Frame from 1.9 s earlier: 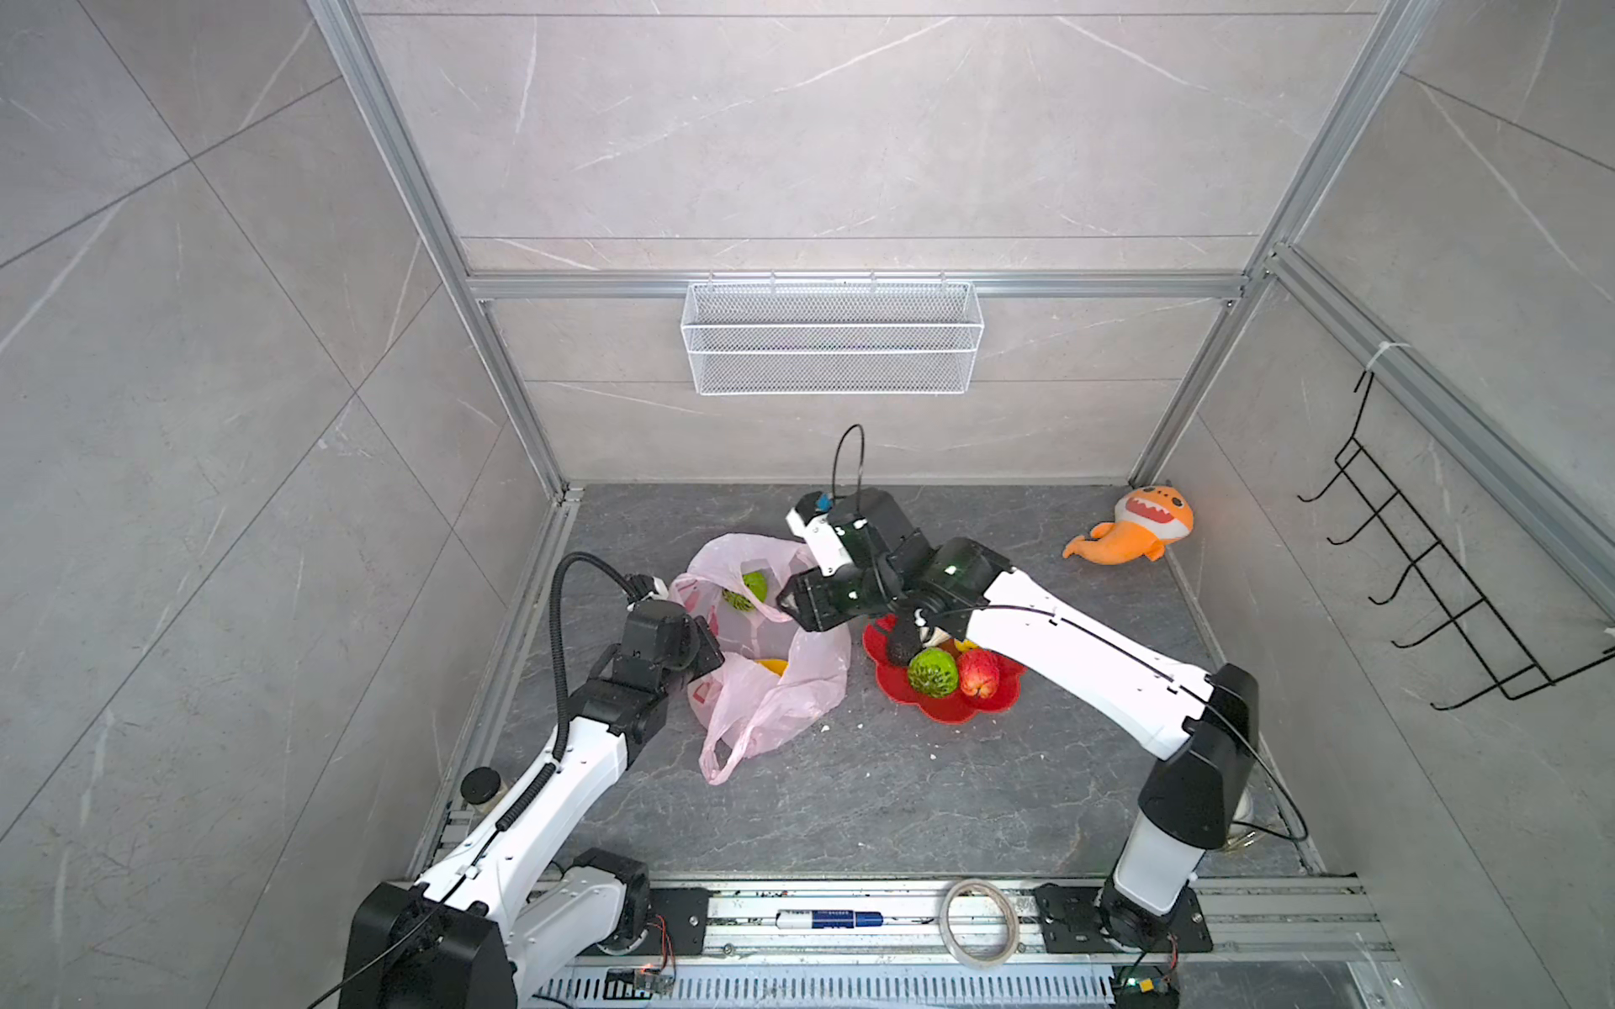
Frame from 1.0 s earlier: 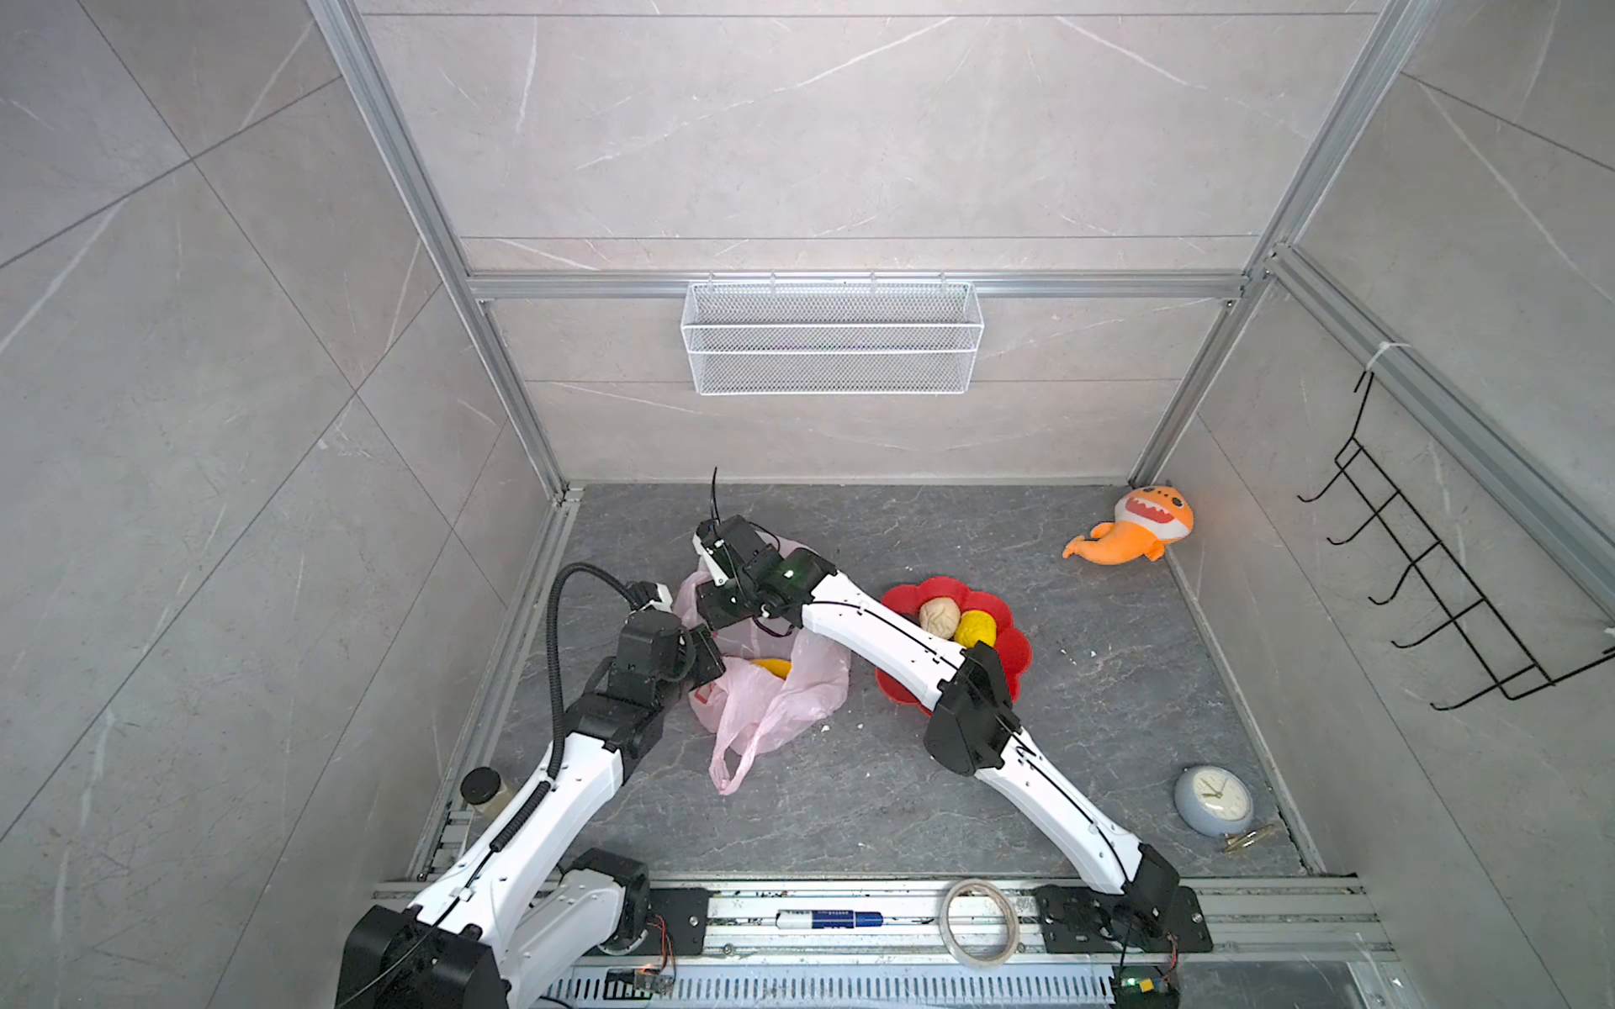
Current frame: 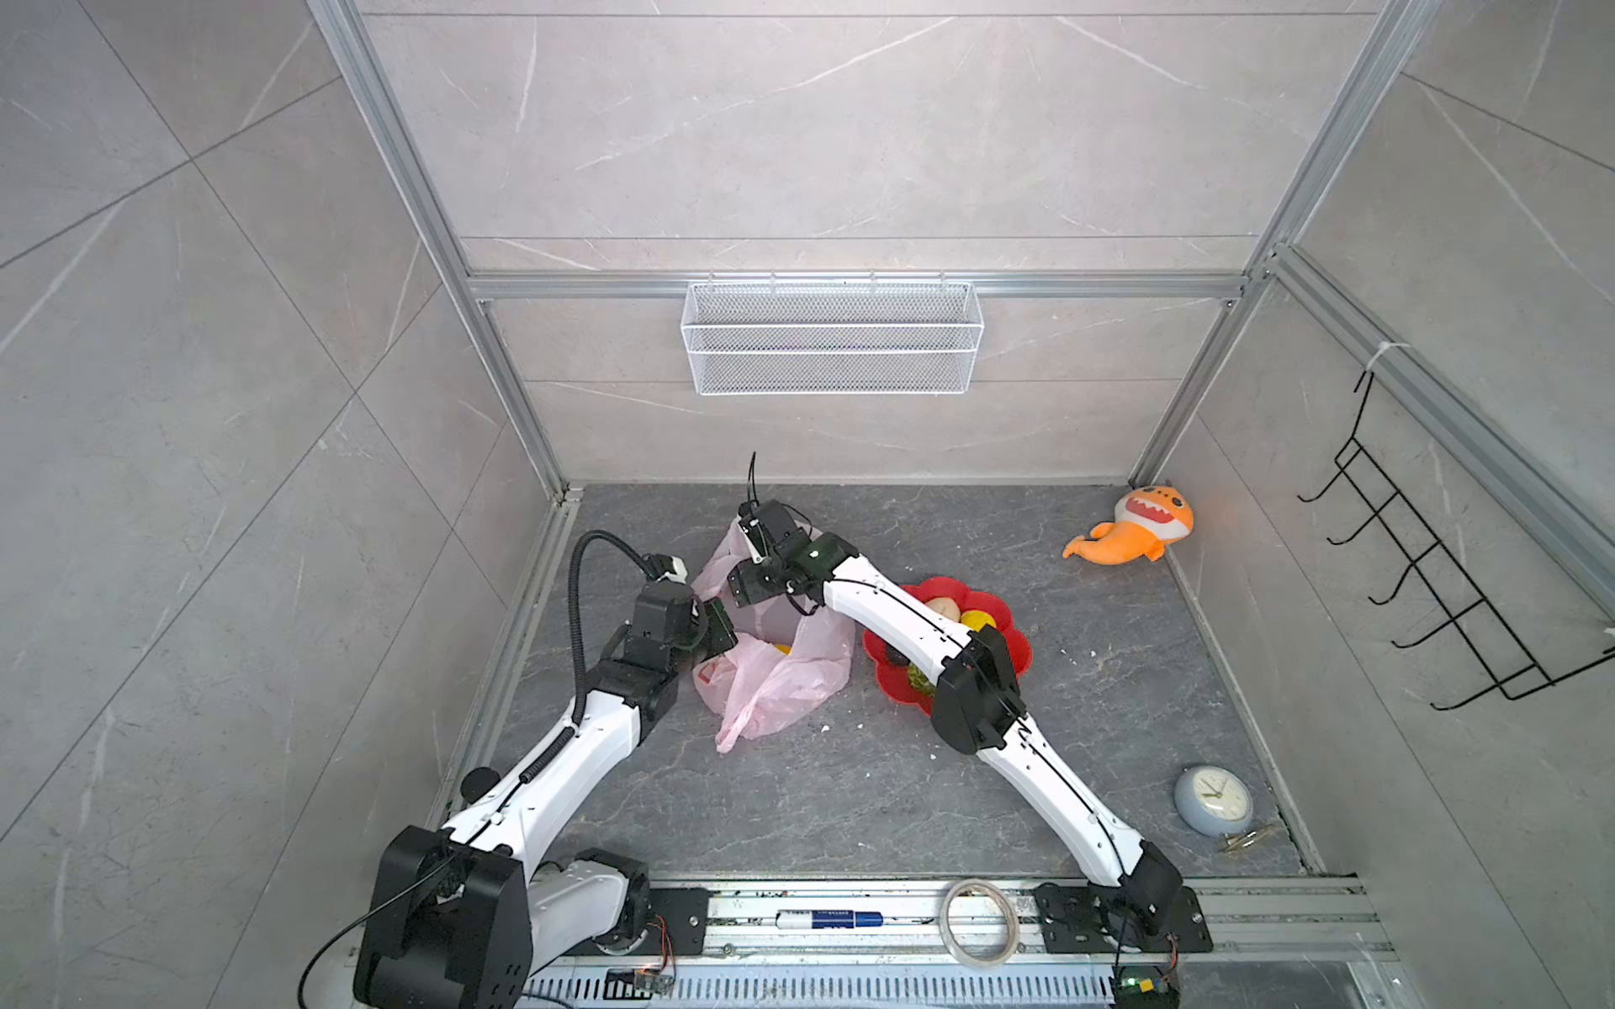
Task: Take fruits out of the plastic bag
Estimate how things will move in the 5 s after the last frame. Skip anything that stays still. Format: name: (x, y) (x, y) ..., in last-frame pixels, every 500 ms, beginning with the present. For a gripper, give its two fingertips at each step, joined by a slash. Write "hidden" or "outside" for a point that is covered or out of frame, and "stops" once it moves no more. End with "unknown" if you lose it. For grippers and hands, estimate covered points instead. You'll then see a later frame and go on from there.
robot's left gripper: (722, 615)/(724, 614) (733, 619)/(735, 618) (737, 624)/(738, 623) (734, 622)/(735, 621) (727, 646)/(728, 645) (738, 650)/(739, 650) (696, 671)/(697, 670) (705, 673)/(706, 672) (716, 677)/(717, 676) (706, 684)/(736, 665) (702, 665)/(743, 639)
robot's right gripper: (732, 584)/(775, 569) (731, 586)/(772, 571) (729, 575)/(758, 565) (747, 593)/(760, 589) (739, 587)/(761, 578) (705, 584)/(740, 570) (680, 604)/(720, 587) (696, 614)/(735, 597) (735, 643)/(767, 626) (784, 707)/(806, 694) (787, 724)/(809, 711)

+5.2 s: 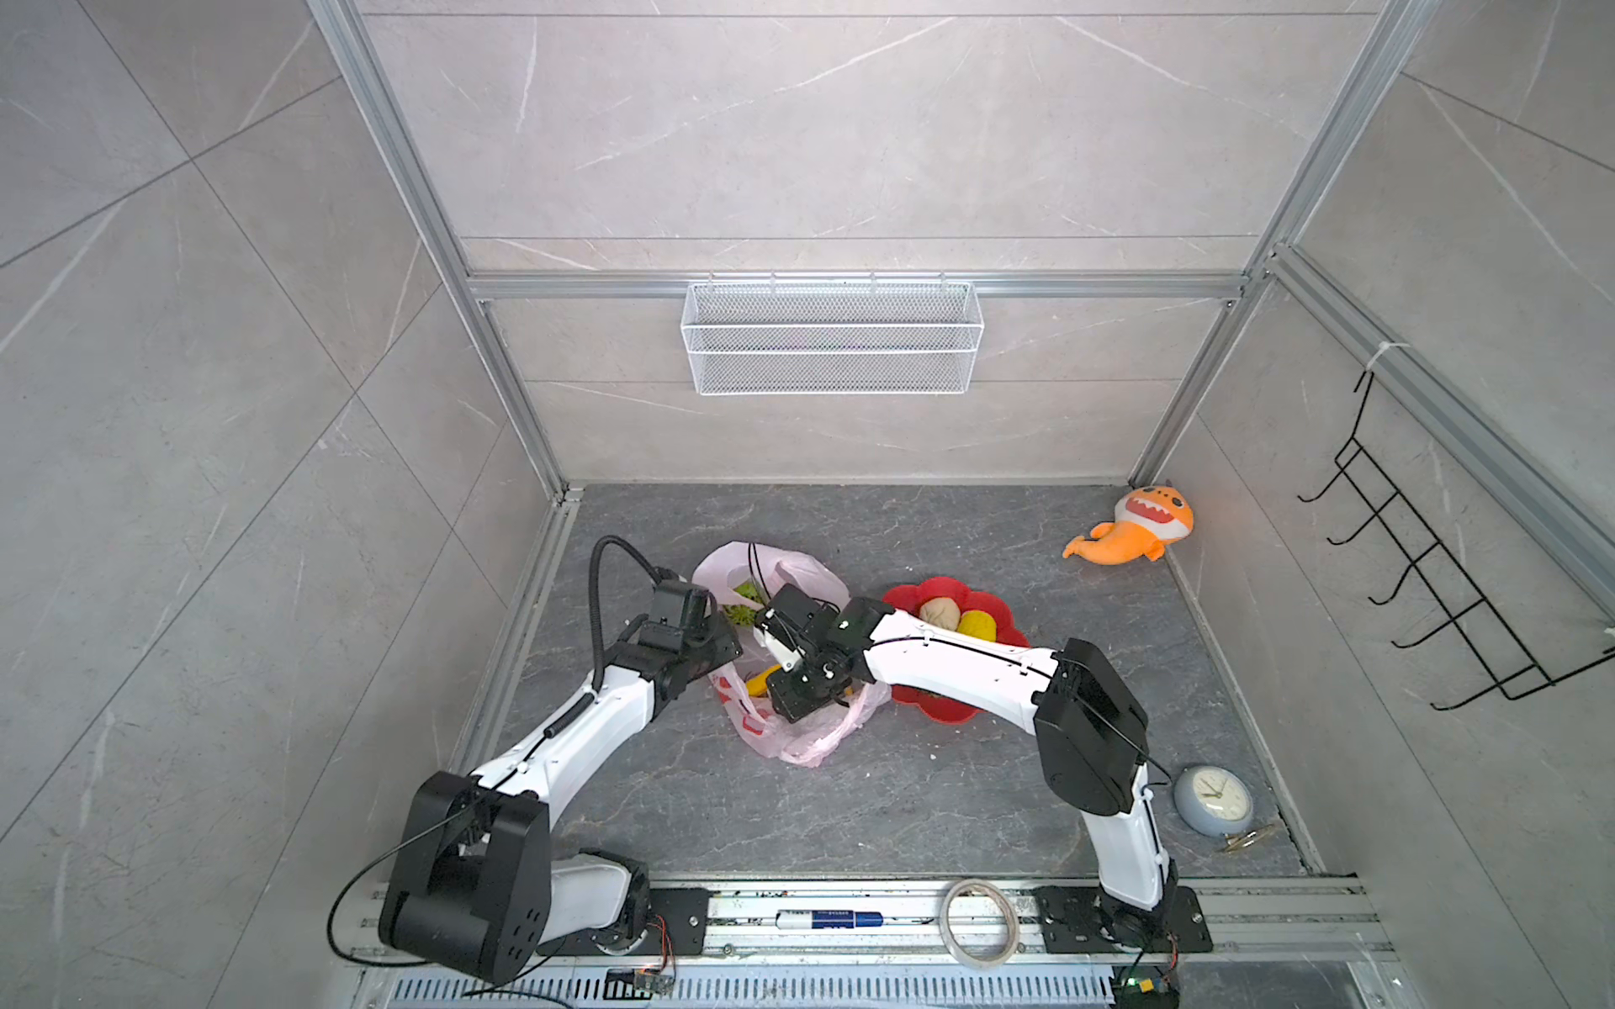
pink plastic bag: (785, 653) (787, 651) (784, 653) (781, 655) (772, 651) (766, 651) (765, 651) (770, 653) (762, 648) (759, 642) (756, 636)
bumpy green fruit: (744, 605) (744, 613) hidden hidden hidden hidden hidden hidden (724, 610) (770, 597) (817, 583)
yellow banana: (790, 674) (790, 676) (787, 675) (784, 674) (777, 671) (769, 668) (767, 668) (772, 663) (765, 653) stops
robot's left gripper: (707, 648)/(734, 632) (718, 617)/(719, 616) (713, 618)/(714, 617) (703, 649)/(705, 648) (696, 659)/(698, 658) (696, 665)/(697, 664) (696, 665)/(697, 664) (694, 661)/(695, 661) (686, 650)/(687, 649) stops
robot's right gripper: (776, 711)/(799, 697) (743, 669)/(777, 657) (716, 633)/(763, 624) (714, 625)/(762, 616) (694, 615)/(740, 606) (688, 624)/(731, 616) (692, 628)/(727, 622) (700, 619)/(735, 611) (711, 620)/(746, 609) (747, 656)/(781, 641) (774, 604)/(809, 588)

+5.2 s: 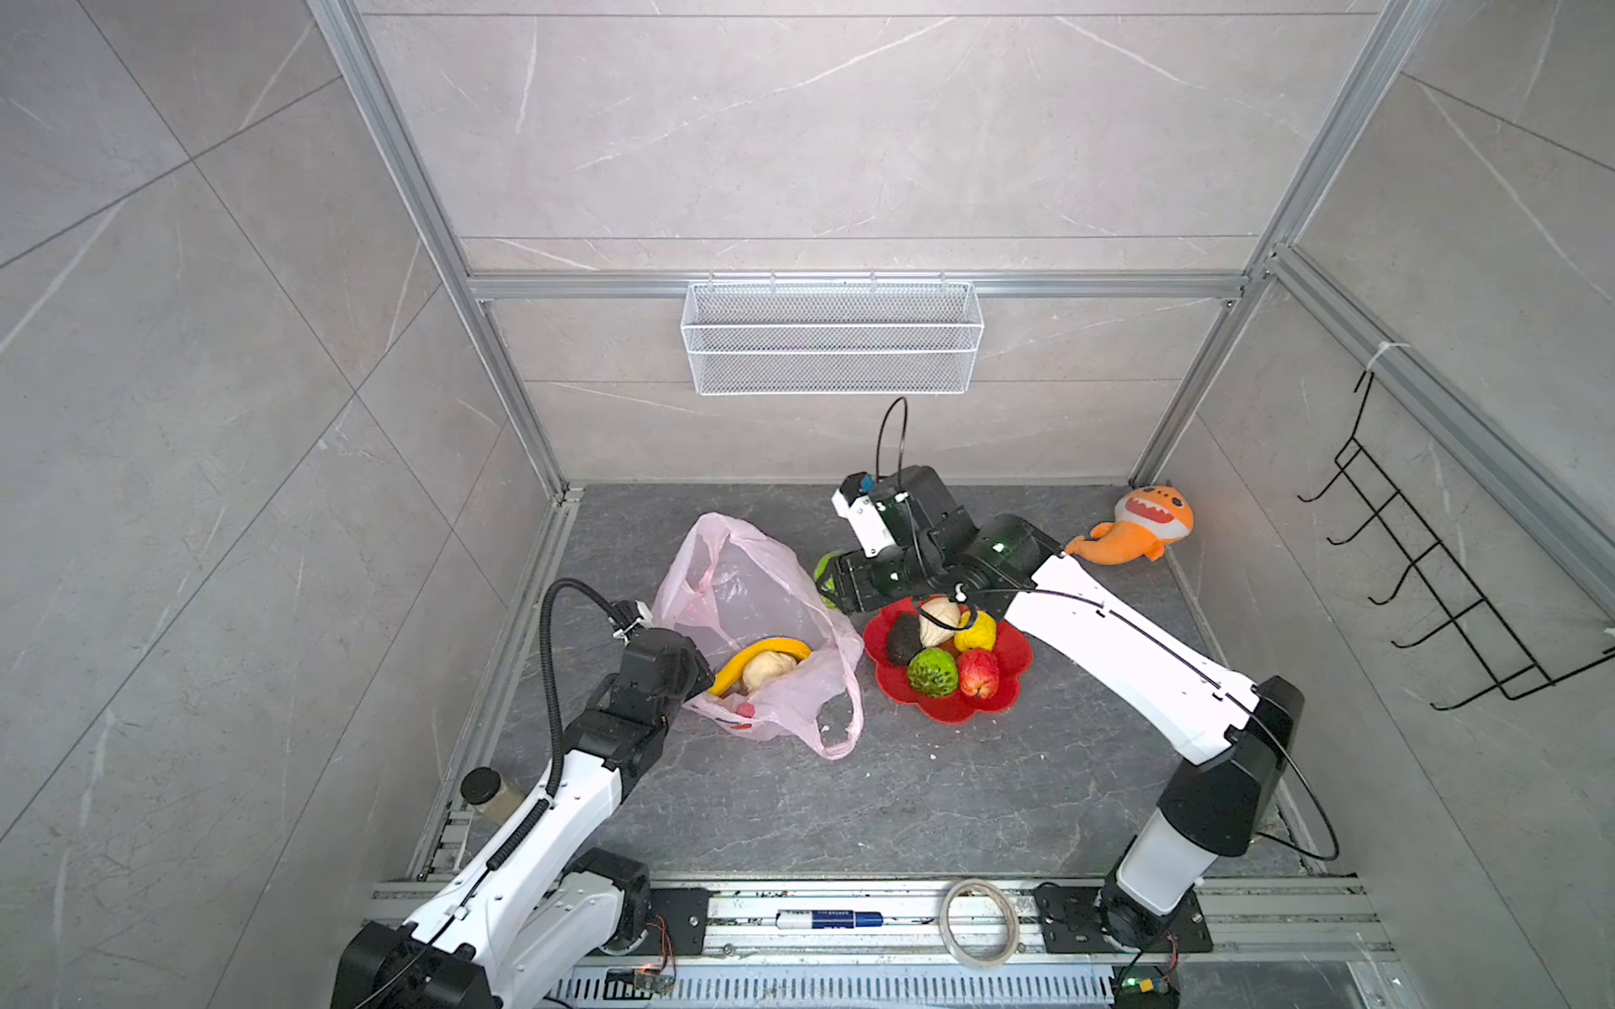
bumpy green fruit: (835, 578) hidden (961, 622) stops
robot's left gripper: (685, 653)/(686, 653) (688, 653)/(690, 652) (688, 652)/(689, 651) (688, 651)/(689, 651) (688, 650)/(689, 649) (685, 643)/(699, 634) (690, 658)/(725, 639) (710, 672)/(727, 662) (718, 687)/(728, 681) (724, 713)/(731, 709) (726, 706)/(732, 703)
robot's right gripper: (821, 587)/(858, 574) (923, 613)/(962, 607) (940, 628)/(978, 625) (941, 632)/(978, 629) (937, 633)/(984, 630) (944, 613)/(997, 610) (885, 579)/(937, 568) (759, 630)/(797, 611) (751, 661)/(786, 643) (742, 677)/(784, 653) (749, 682)/(794, 655)

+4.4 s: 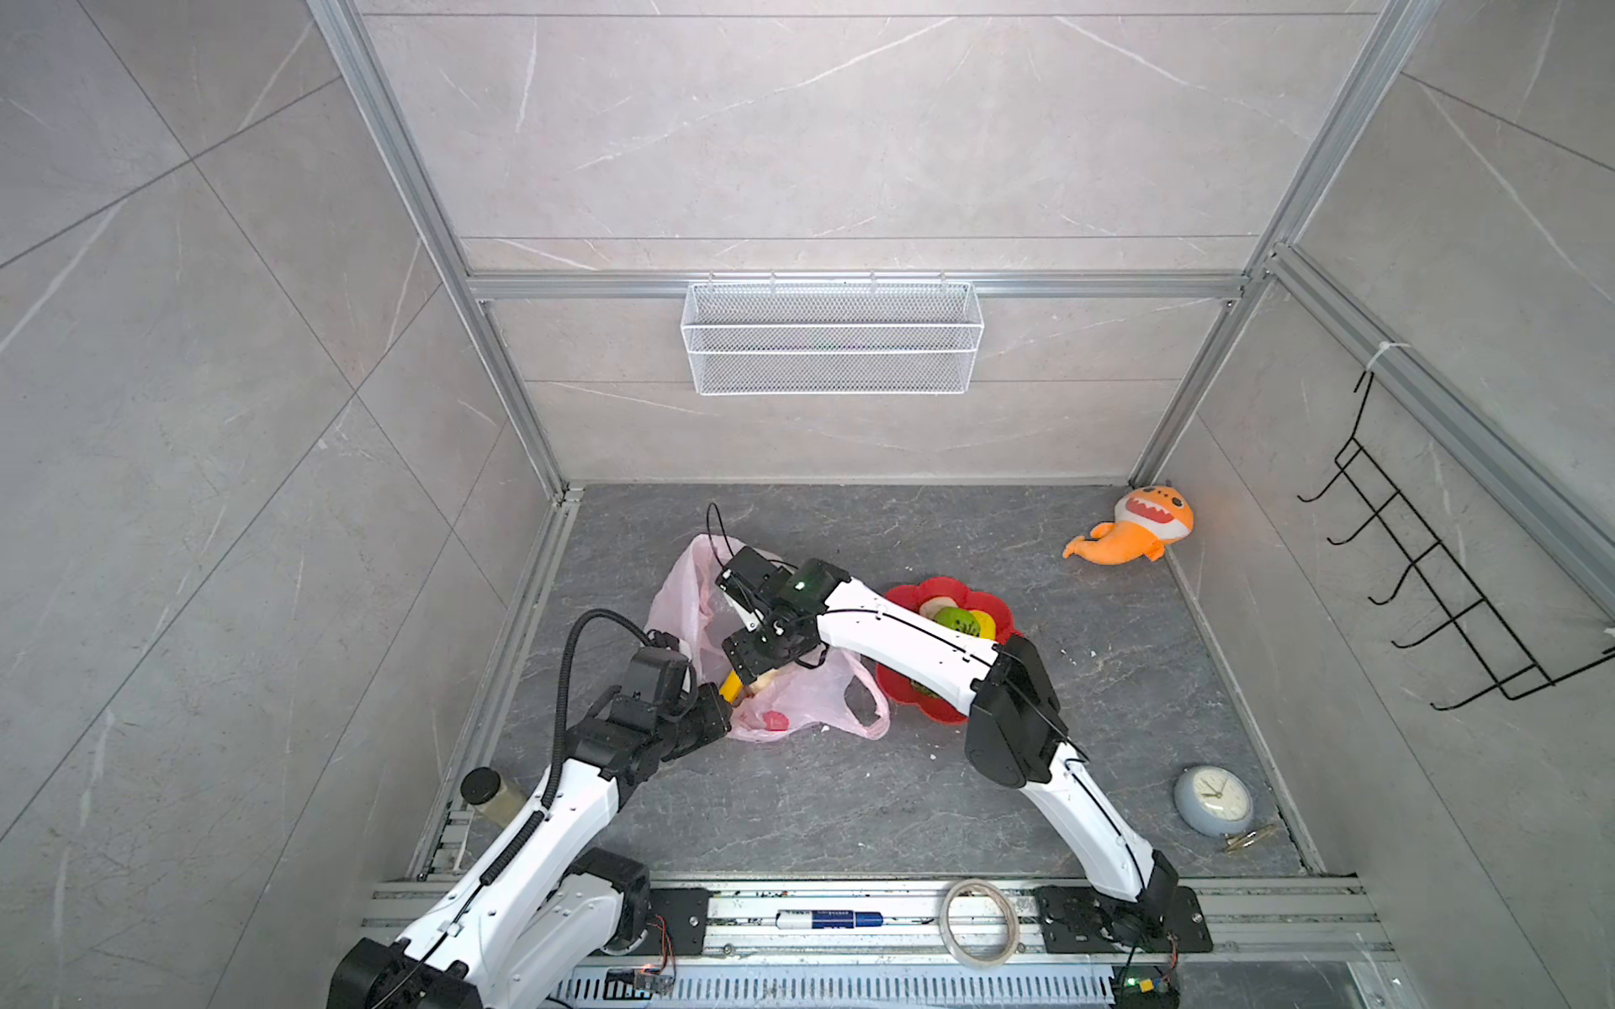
round beige fruit: (765, 674) (765, 674) (765, 674) (763, 672) (756, 660) (749, 631) (809, 593) (873, 571) (894, 575) (902, 584) (906, 593)
robot's left gripper: (723, 713)/(731, 709) (726, 707)/(732, 704) (727, 704)/(732, 702) (725, 703)/(729, 701) (723, 698)/(726, 697) (712, 693)/(715, 692) (709, 680)/(711, 679) stops
robot's right gripper: (738, 671)/(779, 650) (749, 682)/(794, 655) (755, 689)/(791, 666) (752, 685)/(785, 664) (737, 663)/(771, 643) (736, 627)/(771, 608) (803, 599)/(840, 585) (878, 569)/(914, 559) (888, 581)/(922, 570) (895, 588)/(928, 576) (900, 600)/(933, 587)

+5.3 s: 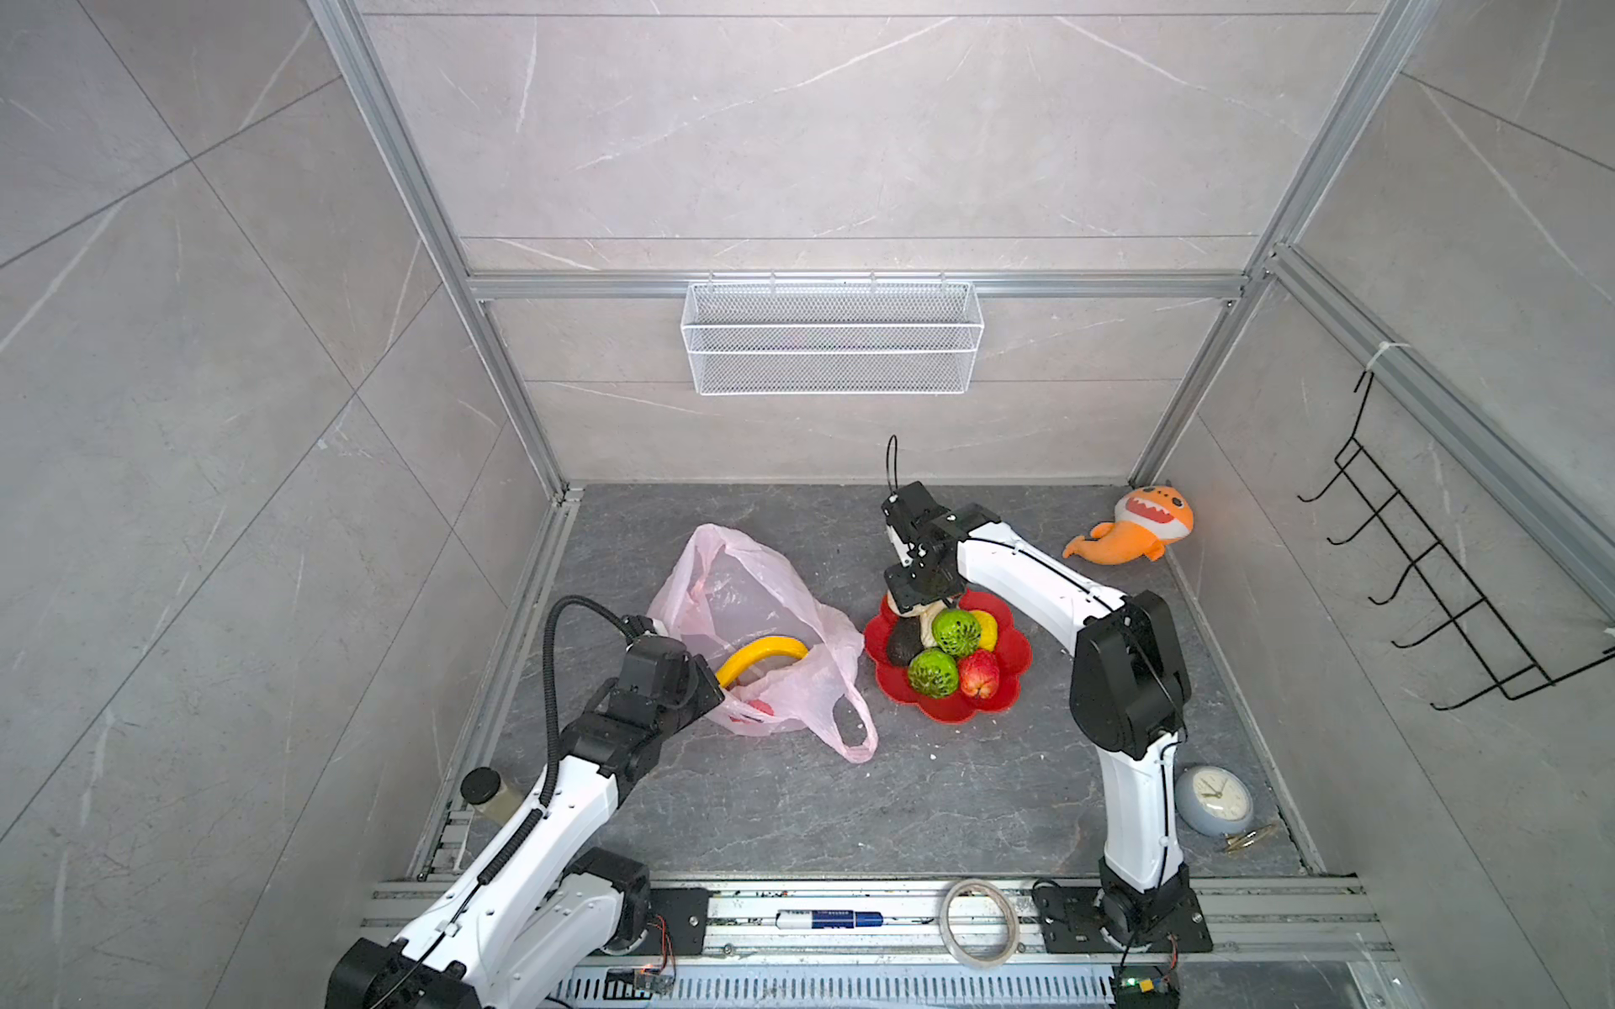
robot's left gripper: (706, 679)/(707, 678) (706, 678)/(707, 677) (706, 679)/(707, 678) (706, 679)/(707, 678) (712, 692)/(714, 691) (720, 708)/(721, 707) (721, 712)/(722, 712) (719, 706)/(720, 706) (722, 711)/(722, 711) stops
robot's right gripper: (901, 601)/(933, 588) (899, 601)/(935, 588) (898, 605)/(940, 589) (897, 595)/(942, 578) (789, 619)/(818, 604) (726, 663)/(752, 654) (729, 665)/(767, 667) (728, 671)/(767, 679) (731, 675)/(766, 684) (741, 677)/(758, 682) (727, 675)/(742, 678)

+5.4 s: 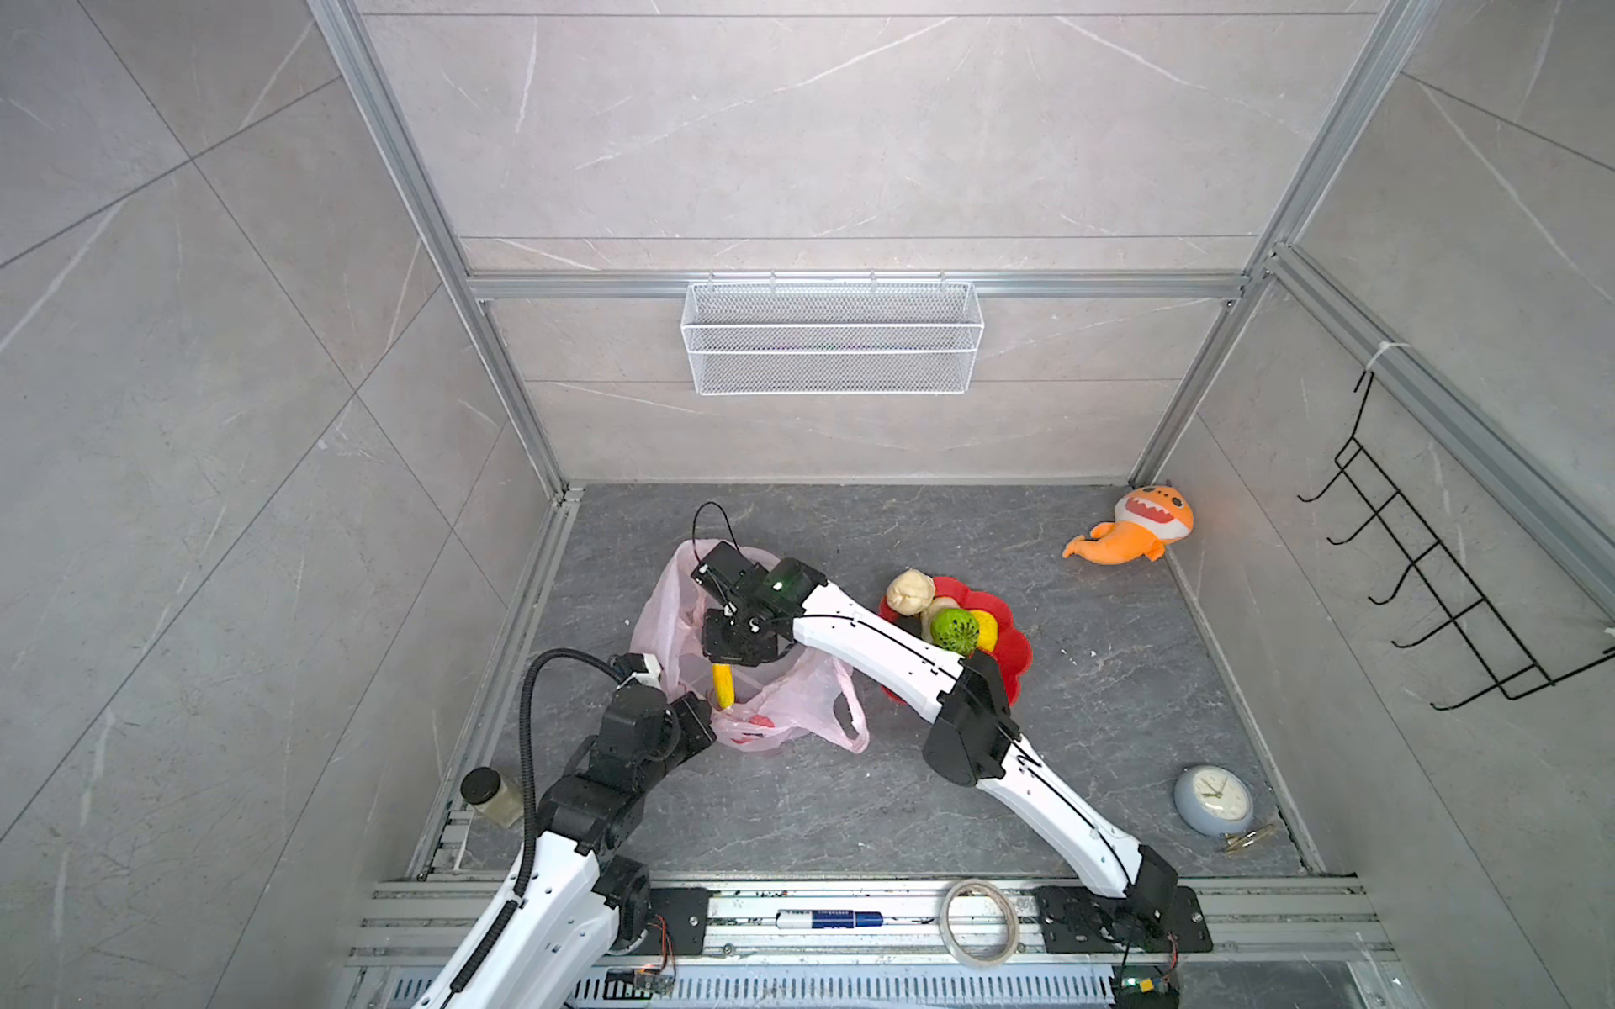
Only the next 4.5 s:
pink plastic bag: (742, 653) (735, 645) (722, 631) (716, 623) (712, 610) (710, 603) (714, 608) (709, 619) stops
yellow banana: (724, 658) (716, 652) (698, 627) (700, 626) (717, 638) (722, 651) (726, 654) (730, 641) (777, 630) (853, 625)
robot's left gripper: (706, 707)/(707, 706) (699, 710)/(701, 709) (695, 712)/(697, 712) (679, 706)/(680, 705) (668, 679)/(669, 678) (660, 659)/(661, 658) stops
robot's right gripper: (713, 656)/(728, 658) (706, 652)/(721, 651) (685, 620)/(699, 620) (687, 632)/(700, 632) (704, 645)/(717, 642) (712, 657)/(725, 654) (717, 672)/(730, 668) (718, 656)/(730, 651) (742, 645)/(755, 639) (842, 598)/(858, 597)

